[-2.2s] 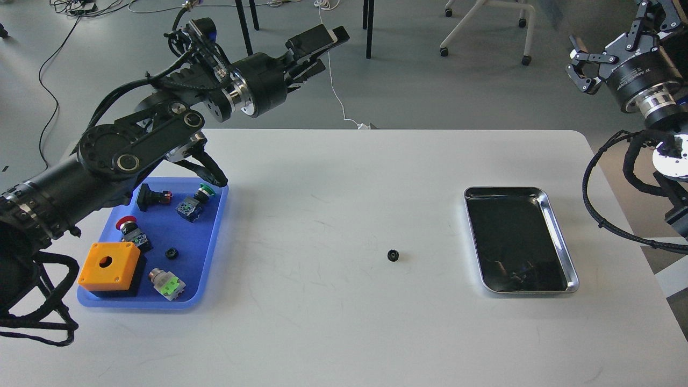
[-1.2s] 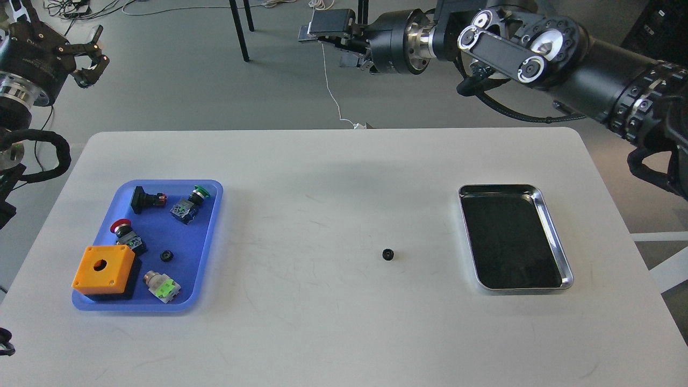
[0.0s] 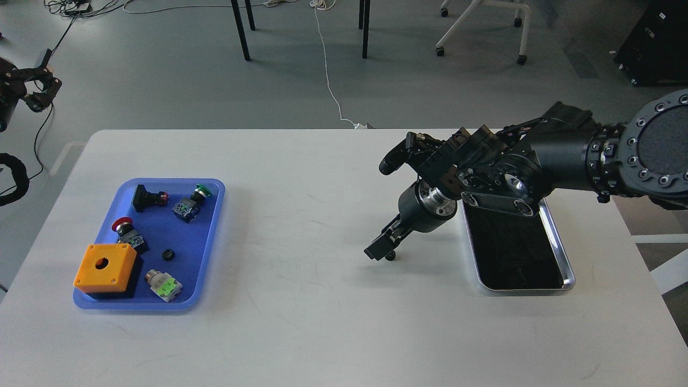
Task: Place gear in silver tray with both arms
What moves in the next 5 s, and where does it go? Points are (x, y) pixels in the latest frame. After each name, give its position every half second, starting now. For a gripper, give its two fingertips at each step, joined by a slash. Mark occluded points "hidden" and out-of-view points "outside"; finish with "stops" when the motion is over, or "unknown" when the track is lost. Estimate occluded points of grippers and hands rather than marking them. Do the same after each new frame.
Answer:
small black gear: (390, 255) hidden (390, 255) (390, 255) (390, 255) (386, 239) (418, 201) (499, 208) (514, 220) (509, 223) (509, 223)
robot's left gripper: outside/(42, 52) outside/(43, 55) outside/(55, 60) outside/(53, 61) outside/(54, 63) outside/(48, 62) outside/(36, 58) outside/(41, 59) outside/(42, 59) outside/(26, 32) outside/(120, 14)
robot's right gripper: (371, 254)/(395, 228) (384, 278)/(399, 254) (378, 269)/(392, 246) (380, 266)/(391, 249) (384, 264)/(389, 256) (383, 249)/(386, 243) (412, 197)/(415, 191) (504, 217)/(508, 212) (502, 227)/(514, 212) (471, 184)/(500, 161) (473, 30)/(503, 42)

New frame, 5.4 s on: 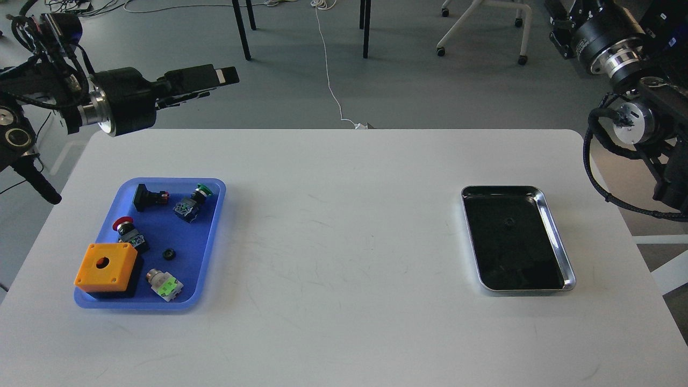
small black gear: (169, 255) hidden hidden (169, 255) (169, 255) (169, 255) (169, 255) (170, 249) (201, 226) (289, 212) (369, 242)
robot's left gripper: (234, 77)/(207, 91) (231, 187)/(201, 180) (200, 250)/(183, 232) (182, 256)/(165, 238) (177, 256)/(160, 239) (179, 260)/(167, 248) (175, 258)/(166, 249) (175, 255)/(168, 248) (191, 220)/(183, 213) (316, 205)/(310, 196) (379, 242)/(373, 232)
robot's right gripper: outside (633, 6)/(578, 43) (610, 28)/(558, 60) (619, 33)/(565, 64) (613, 35)/(560, 66) (610, 33)/(556, 64) (600, 31)/(547, 62) (600, 30)/(547, 61) (605, 29)/(551, 60) (620, 30)/(565, 61) (668, 71)/(611, 100)

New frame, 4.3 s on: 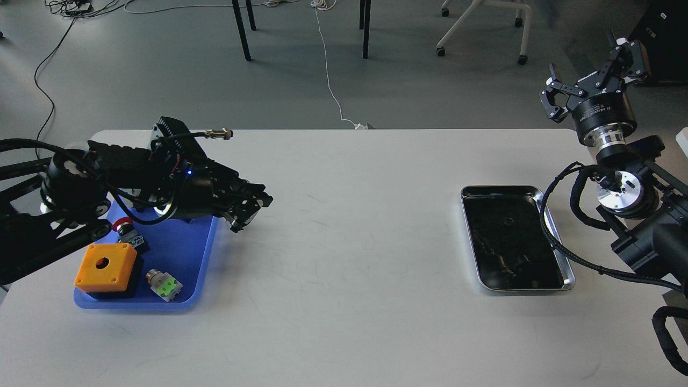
small black gear: (261, 202) (349, 232) (381, 263) hidden (385, 271) (385, 271) (385, 271) (385, 271) hidden (385, 271) (385, 272)
robot's left gripper: (274, 201)/(268, 192) (369, 231)/(363, 222) (397, 260)/(391, 249) (398, 279)/(383, 250) (362, 92)/(335, 107) outside/(177, 31) (69, 36)/(121, 77) (31, 39)/(86, 80) (35, 47)/(89, 86) (28, 45)/(83, 85) (18, 44)/(75, 85)
robot's right gripper: (608, 32)/(555, 63) (659, 55)/(602, 85) (670, 87)/(614, 115) (670, 87)/(614, 114) (643, 45)/(591, 81) (452, 8)/(440, 56) (280, 140)/(316, 143) (361, 242)/(382, 216) (365, 284)/(381, 258) (374, 286)/(386, 263) (379, 284)/(388, 268)

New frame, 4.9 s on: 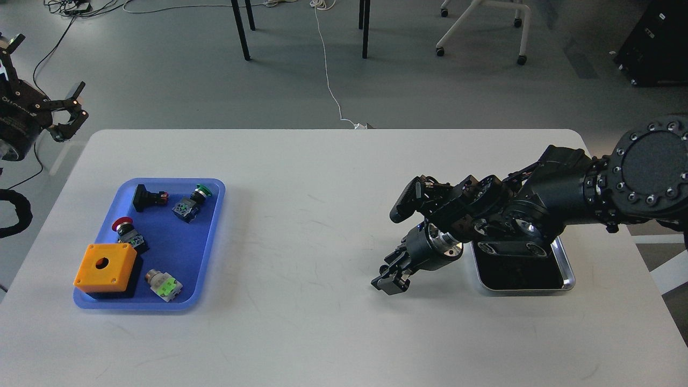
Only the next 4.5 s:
small black gear: (385, 271) (385, 275) (367, 252) (426, 191) (524, 237) (510, 257) (506, 262) stops
robot's left gripper: (19, 43)/(75, 84) (18, 44)/(74, 85) (15, 43)/(72, 84) (4, 27)/(64, 69) (34, 24)/(92, 66) (34, 8)/(96, 50) outside/(109, 39) outside/(136, 31) (127, 22)/(176, 55) unknown
robot's right gripper: (378, 285)/(388, 267) (383, 283)/(387, 276) (367, 260)/(370, 255) (430, 191)/(434, 186) (519, 241)/(524, 236) (511, 263)/(535, 243) (476, 97)/(508, 93) outside outside unknown

